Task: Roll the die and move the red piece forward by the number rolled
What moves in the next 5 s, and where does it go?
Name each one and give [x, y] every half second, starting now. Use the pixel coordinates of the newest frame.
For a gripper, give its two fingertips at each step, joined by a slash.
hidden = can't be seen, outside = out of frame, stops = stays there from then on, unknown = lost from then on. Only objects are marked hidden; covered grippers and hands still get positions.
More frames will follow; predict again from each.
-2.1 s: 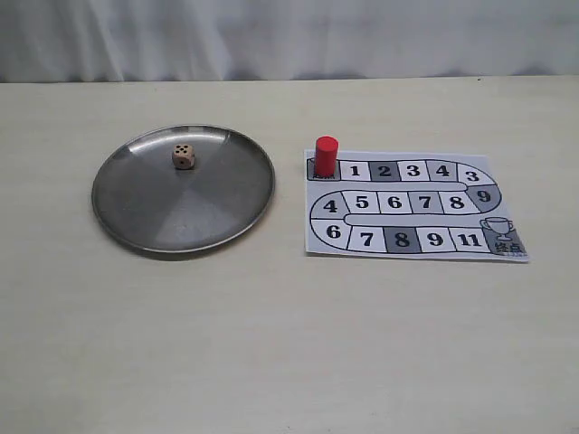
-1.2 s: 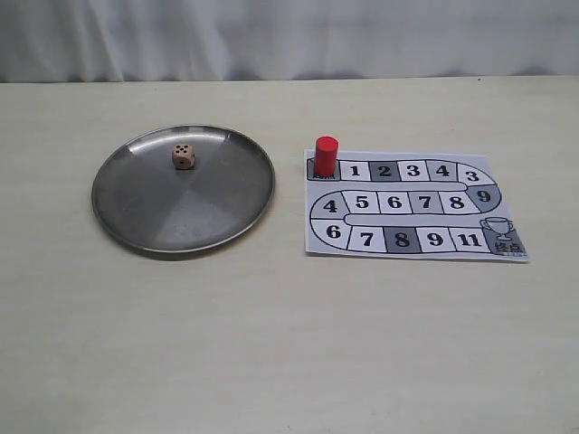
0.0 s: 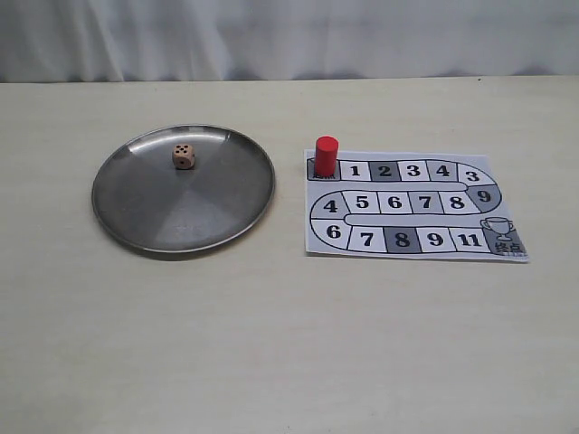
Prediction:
small wooden die: [184, 156] [184, 156] [184, 156] [184, 156] [184, 156] hidden hidden hidden hidden [403, 168] [411, 180]
robot's right gripper: outside outside [412, 214]/[425, 214] [242, 184]/[280, 171] [175, 149]/[211, 137] [162, 164]/[194, 152] [167, 156]/[189, 147] outside [360, 74]/[386, 67] [394, 179]/[419, 174] [370, 165]/[426, 150]

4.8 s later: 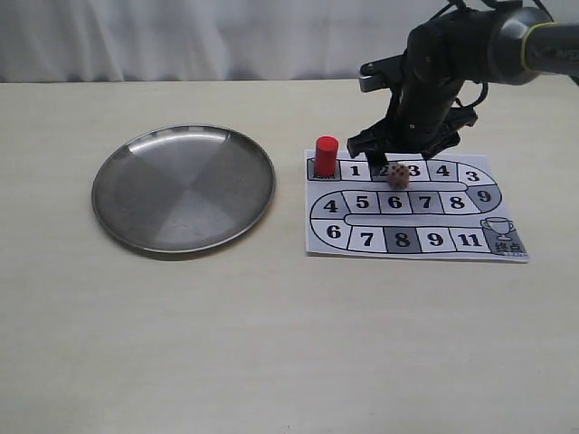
small wooden die: [398, 176] [430, 184] stops
robot's right gripper: [376, 169]/[424, 156] [394, 104]/[441, 91] [470, 133]/[473, 132] [448, 202]/[451, 202] [436, 207]/[439, 207] [432, 207]/[435, 206] [436, 185]/[439, 185] [361, 123]/[382, 119] [310, 136]/[360, 126] [309, 154]/[333, 149] [319, 86]/[346, 81]

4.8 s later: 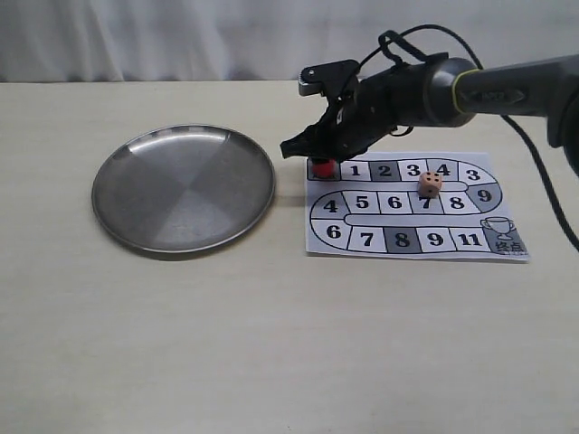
red cylindrical game piece: [324, 157] [339, 150] [353, 142] [370, 100] [379, 143] [391, 150] [406, 134] [417, 127] [419, 155] [431, 123] [454, 125]
robot's right gripper: [310, 154]/[334, 148] [346, 120]/[372, 115] [343, 159]/[367, 154] [356, 90]/[383, 85] [370, 150]/[395, 145] [367, 161]/[392, 156] [391, 90]/[419, 87] [400, 134]/[426, 131] [405, 161]/[430, 158] [411, 137]/[438, 134] [441, 95]/[470, 94]

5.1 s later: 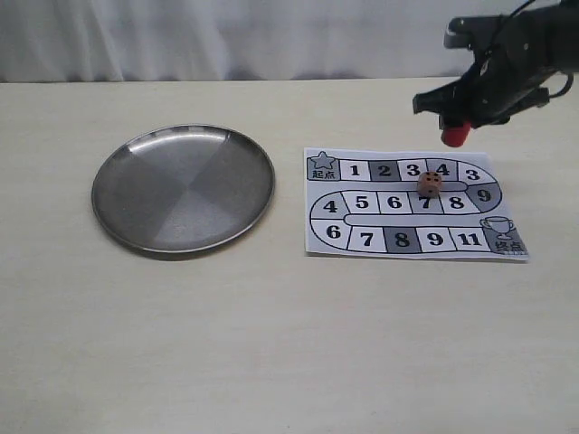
red cylindrical game piece: [459, 128] [452, 145] [447, 159] stops
robot's right gripper: [442, 119]/[470, 118] [432, 158]/[458, 158] [426, 131]/[474, 137] outside outside outside outside outside outside stops

